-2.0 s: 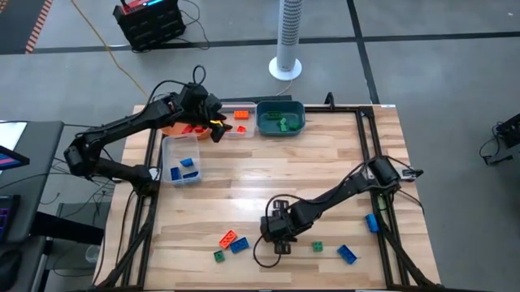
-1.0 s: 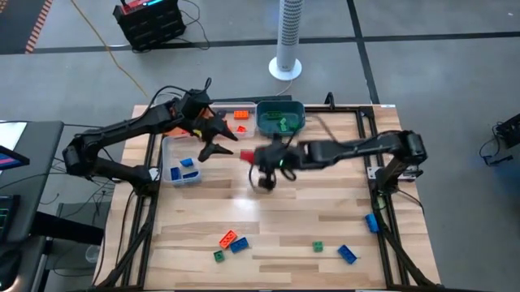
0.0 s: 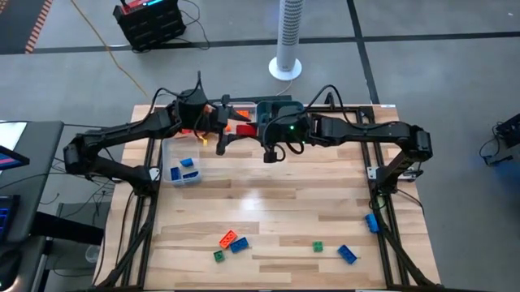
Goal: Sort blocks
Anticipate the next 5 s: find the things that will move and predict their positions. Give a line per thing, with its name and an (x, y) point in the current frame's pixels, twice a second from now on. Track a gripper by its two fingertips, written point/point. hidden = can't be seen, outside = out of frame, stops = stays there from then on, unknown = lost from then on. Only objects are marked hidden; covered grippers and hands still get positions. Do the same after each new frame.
red block: (246, 131) (238, 122) (230, 113) (218, 108) (197, 117) stops
blue brick: (372, 222) (372, 222) (372, 222) (372, 222) (372, 222) (372, 222) (372, 222) (372, 222) (372, 222) (370, 224) (356, 226)
robot's left gripper: (250, 120)/(250, 134) (251, 116)/(251, 125) (249, 109)/(250, 117) (217, 103)/(220, 107) (185, 117)/(191, 121) (193, 117)/(200, 123) (225, 110)/(228, 119) (237, 106)/(239, 117) (236, 104)/(238, 116) (235, 109)/(237, 121) (235, 110)/(236, 122)
robot's right gripper: (247, 136)/(248, 129) (249, 128)/(250, 122) (250, 129)/(254, 113) (260, 118)/(268, 105) (266, 130)/(273, 117) (271, 139)/(278, 126) (286, 140)/(297, 133) (335, 196)/(346, 187) (354, 219)/(365, 210) (364, 228)/(374, 217) (349, 227)/(360, 217)

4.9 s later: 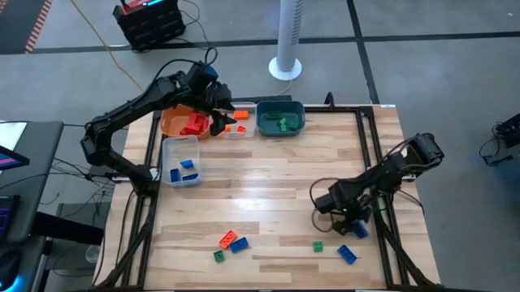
blue brick: (359, 229) (345, 216) hidden hidden hidden hidden hidden hidden hidden (258, 103) (256, 106)
robot's left gripper: (235, 110)/(236, 122) (236, 109)/(237, 121) (235, 109)/(237, 121) (237, 108)/(238, 119) (236, 108)/(238, 119) (236, 108)/(238, 119) (235, 106)/(237, 118) (235, 107)/(237, 118) (240, 124)/(240, 134) (260, 116)/(260, 128) (266, 108)/(265, 118)
robot's right gripper: (357, 232)/(367, 221) (322, 202)/(332, 192) (324, 205)/(338, 201) (334, 213)/(344, 203) (342, 219)/(339, 204) (348, 219)/(342, 205) (340, 221)/(334, 207) (321, 205)/(319, 201) (265, 133)/(267, 128) (255, 104)/(258, 99) (254, 109)/(256, 104)

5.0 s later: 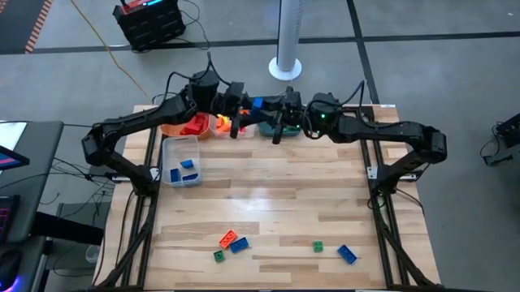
blue brick: (256, 106) (233, 109) (198, 150) (189, 168) stops
blue brick: (347, 254) (347, 254) (347, 254) (347, 254) (347, 254) (347, 254) (347, 254) (347, 254) (347, 254) (346, 253) (335, 238)
robot's left gripper: (266, 108)/(265, 118) (244, 114)/(244, 120) (178, 155)/(182, 159) (175, 154)/(182, 163) (209, 118)/(214, 129) (212, 116)/(216, 128) (215, 114)/(218, 126) stops
robot's right gripper: (254, 109)/(256, 104) (259, 106)/(264, 93) (269, 130)/(274, 119) (287, 172)/(290, 159) (277, 215)/(274, 199) (311, 237)/(317, 223) (337, 264)/(347, 251) (347, 259)/(358, 248) (342, 265)/(353, 253) (341, 262)/(351, 251) (331, 240)/(334, 237)

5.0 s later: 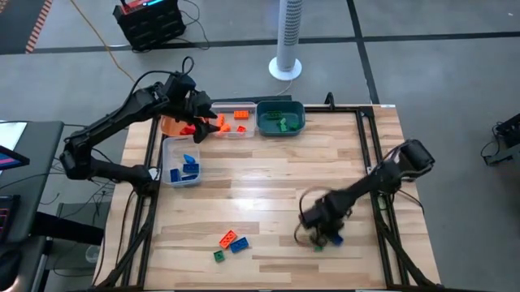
blue brick: (335, 238) (292, 168) (261, 127) (247, 122) (240, 118) (207, 144) (184, 165) hidden (178, 174) stops
robot's left gripper: (217, 117)/(220, 129) (229, 127)/(230, 137) (244, 138)/(242, 148) (252, 126)/(250, 136) (252, 125)/(251, 130) (194, 149)/(197, 153) (172, 170)/(177, 174) (174, 165)/(180, 174) (193, 186)/(197, 195) (214, 218)/(221, 228) (224, 236)/(230, 247)
robot's right gripper: (331, 240)/(334, 237) (290, 173)/(293, 171) (260, 123)/(262, 119) (243, 123)/(244, 119) (244, 127)/(247, 119) (262, 129)/(266, 118) (259, 123)/(263, 112) (262, 136)/(267, 127) (277, 154)/(281, 143) (276, 160)/(279, 147) (277, 161)/(279, 148)

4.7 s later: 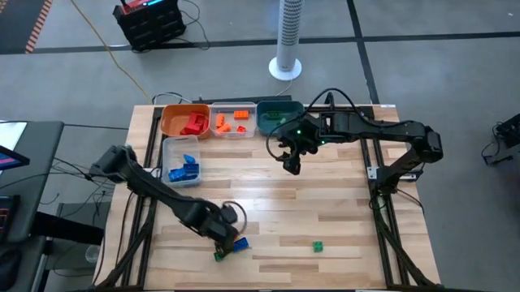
robot's left gripper: (221, 227)/(227, 239) (223, 236)/(229, 247) (222, 234)/(228, 245) (222, 224)/(227, 235) (224, 223)/(227, 228) (231, 172)/(236, 176) (221, 121)/(226, 123) (222, 116)/(232, 120) (217, 185)/(219, 197) (210, 240)/(213, 255) (216, 252)/(221, 267)
robot's right gripper: (276, 160)/(279, 147) (277, 161)/(279, 148) (277, 161)/(279, 148) (277, 161)/(279, 148) (277, 161)/(279, 148) (270, 160)/(272, 148) (257, 165)/(259, 151) (262, 167)/(265, 154) (269, 165)/(271, 152) (267, 157)/(270, 144) (270, 158)/(273, 144)

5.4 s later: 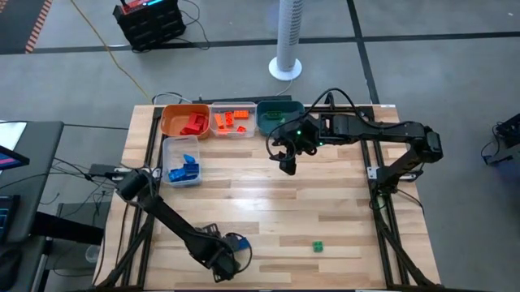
small green brick: hidden hidden hidden hidden hidden (275, 115) hidden hidden (268, 123) stops
robot's left gripper: (218, 246)/(222, 262) (221, 251)/(222, 258) (215, 222)/(217, 230) (237, 170)/(239, 177) (261, 125)/(263, 132) (277, 115)/(280, 121) (269, 110)/(275, 117) (277, 113)/(282, 122) (250, 139)/(252, 148) (223, 149)/(225, 157) (221, 154)/(222, 163)
robot's right gripper: (270, 158)/(273, 145) (271, 159)/(274, 146) (271, 160)/(274, 147) (285, 144)/(291, 131) (293, 136)/(302, 125) (294, 143)/(305, 134) (309, 178)/(320, 171) (319, 213)/(330, 207) (317, 241)/(330, 238) (310, 248)/(324, 246) (310, 243)/(324, 241)

